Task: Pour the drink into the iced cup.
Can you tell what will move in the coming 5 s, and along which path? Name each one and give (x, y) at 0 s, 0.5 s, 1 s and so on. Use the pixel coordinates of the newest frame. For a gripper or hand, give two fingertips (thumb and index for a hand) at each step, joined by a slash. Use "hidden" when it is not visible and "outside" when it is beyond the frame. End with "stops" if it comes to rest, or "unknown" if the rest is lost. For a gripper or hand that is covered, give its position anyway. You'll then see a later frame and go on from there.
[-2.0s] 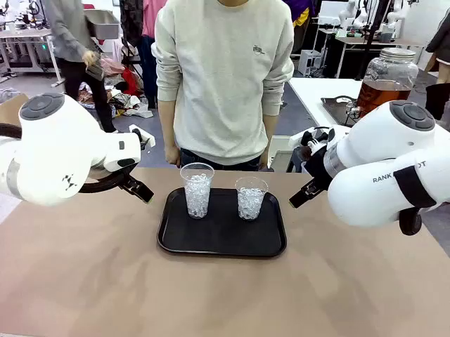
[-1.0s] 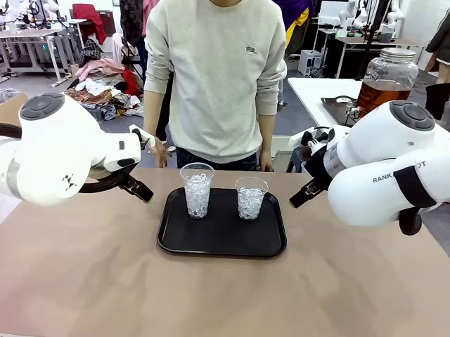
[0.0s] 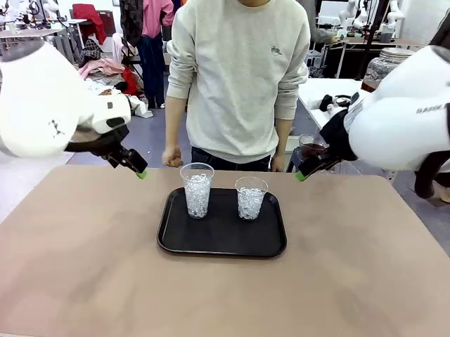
hand on the left: (181, 164)/(176, 166) (188, 168)/(183, 171) (189, 168)/(183, 170) (190, 167)/(185, 170) (189, 166)/(184, 169) (188, 166)/(182, 169) (189, 166)/(183, 169) (184, 158)/(177, 162) (168, 139)/(160, 143) (161, 124)/(154, 131) (188, 131)/(191, 150)
robot's left gripper: (143, 176)/(119, 165) (131, 161)/(109, 161) (126, 156)/(111, 172) (123, 156)/(112, 178) (123, 157)/(112, 179) (116, 156)/(109, 181) (111, 152)/(109, 178) stops
robot's right gripper: (324, 169)/(299, 178) (332, 162)/(308, 163) (332, 169)/(320, 153) (335, 179)/(329, 158) (335, 179)/(330, 158) (334, 176)/(337, 149) (336, 179)/(341, 151) stops

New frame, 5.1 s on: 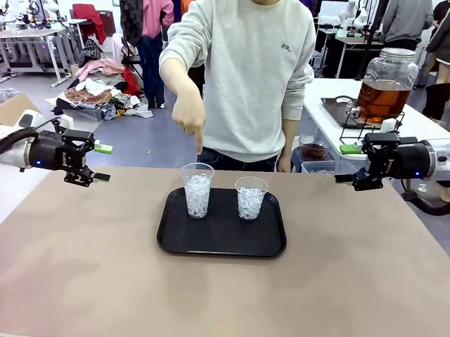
robot's left gripper: (111, 152)/(109, 178) (111, 152)/(109, 178) (111, 152)/(109, 178) (118, 151)/(117, 171) (128, 160)/(130, 167) (133, 165)/(134, 168) (133, 166)/(134, 167) (137, 180)/(141, 165) (152, 187)/(156, 170) (152, 188)/(156, 171) (155, 189)/(158, 172)

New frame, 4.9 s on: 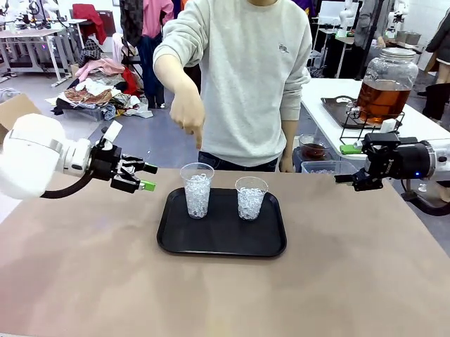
hand on the left: (193, 131)/(198, 150) (192, 133)/(198, 151) (191, 136)/(197, 154) (188, 128)/(195, 145) (192, 113)/(191, 120) (193, 150)/(188, 154) (190, 165)/(185, 166) (192, 166)/(187, 168) (192, 167)/(187, 169) (187, 167)/(182, 170) (183, 168)/(177, 170)
hand on the right: (281, 171)/(286, 175) (281, 171)/(285, 175) (281, 171)/(286, 175) (279, 171)/(284, 175) (278, 171)/(283, 175) (277, 171)/(282, 175) (277, 171)/(282, 175) (277, 172)/(282, 175) (276, 172)/(281, 176) (272, 172)/(277, 176) (269, 171)/(274, 175)
robot's left gripper: (154, 188)/(157, 172) (161, 193)/(163, 176) (171, 200)/(172, 181) (177, 203)/(179, 184) (181, 202)/(182, 184) (187, 200)/(188, 182) (192, 200)/(192, 182) (195, 200)/(197, 184) (196, 202)/(198, 185) (199, 203)/(201, 187) (203, 205)/(205, 188)

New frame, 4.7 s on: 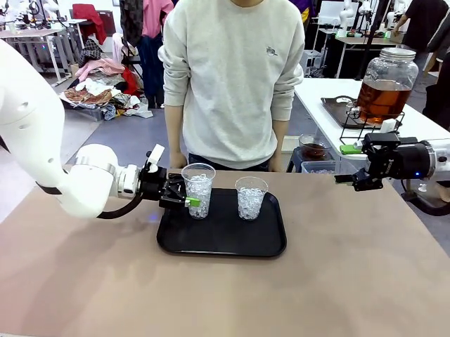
tall clear plastic cup of ice: (199, 191) (201, 191) (201, 192) (199, 181) (200, 165) (202, 152) (203, 141) stops
hand on the left: (185, 167)/(179, 170) (182, 168)/(176, 170) (184, 168)/(179, 171) (188, 167)/(182, 170) (190, 153)/(184, 158) (192, 131)/(185, 140) (199, 101)/(190, 111) (223, 99)/(193, 98) (229, 111)/(193, 107) (225, 122)/(194, 117) (225, 123)/(194, 117)
hand on the right: (270, 172)/(275, 176) (268, 171)/(273, 175) (271, 171)/(276, 175) (276, 172)/(281, 175) (278, 172)/(282, 176) (278, 172)/(283, 176) (279, 172)/(284, 176) (281, 172)/(286, 176) (283, 172)/(288, 176) (287, 172)/(292, 176) (295, 173)/(300, 177)
robot's left gripper: (200, 204)/(203, 187) (205, 204)/(207, 190) (207, 202)/(208, 191) (205, 193)/(206, 182) (206, 165)/(206, 156) (211, 147)/(210, 140) stops

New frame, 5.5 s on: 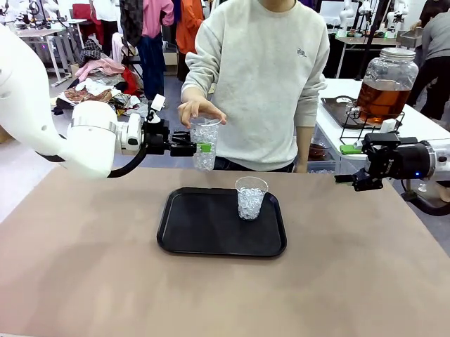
tall clear plastic cup of ice: (204, 141) (204, 141) (202, 141) (201, 141) (202, 139) (207, 137) (218, 128) (271, 110) (306, 113) (322, 123) (327, 131)
hand on the left: (225, 123)/(194, 117) (224, 122)/(193, 117) (223, 123)/(193, 117) (221, 123)/(192, 117) (222, 119)/(193, 114) (227, 117)/(198, 111) (238, 104)/(211, 99) (283, 81)/(279, 82) (315, 93)/(322, 88) (334, 110)/(345, 98) (344, 111)/(352, 102)
hand on the right: (296, 175)/(301, 178) (293, 172)/(298, 175) (291, 171)/(296, 175) (290, 171)/(295, 175) (290, 171)/(295, 175) (290, 171)/(295, 175) (290, 171)/(295, 175) (289, 148)/(296, 152) (302, 125)/(311, 127) (316, 117)/(325, 116) (326, 125)/(333, 122)
robot's left gripper: (211, 149)/(210, 142) (211, 149)/(210, 141) (210, 149)/(209, 141) (203, 146)/(202, 134) (185, 141)/(185, 130) (159, 141)/(163, 129) (155, 143)/(159, 130) stops

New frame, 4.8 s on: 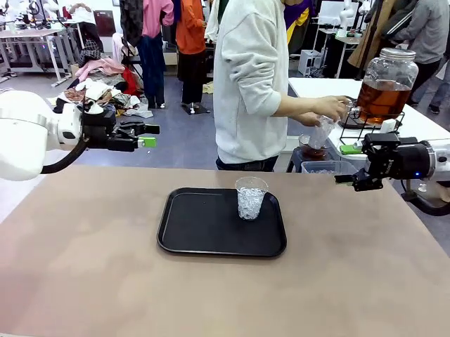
tall clear plastic cup of ice: (323, 131) (334, 131) (336, 129) stops
hand on the left: (340, 115)/(349, 103) (349, 104)/(356, 100) (351, 102)/(359, 100) (353, 102)/(361, 99) (353, 102)/(361, 99) (353, 102)/(361, 99) (353, 102)/(362, 99) (354, 102)/(363, 99) (354, 102)/(363, 99) (352, 102)/(361, 99) (351, 103)/(358, 100)
hand on the right: (321, 124)/(328, 122) (333, 127)/(339, 122) (336, 126)/(341, 121) (337, 125)/(342, 120) stops

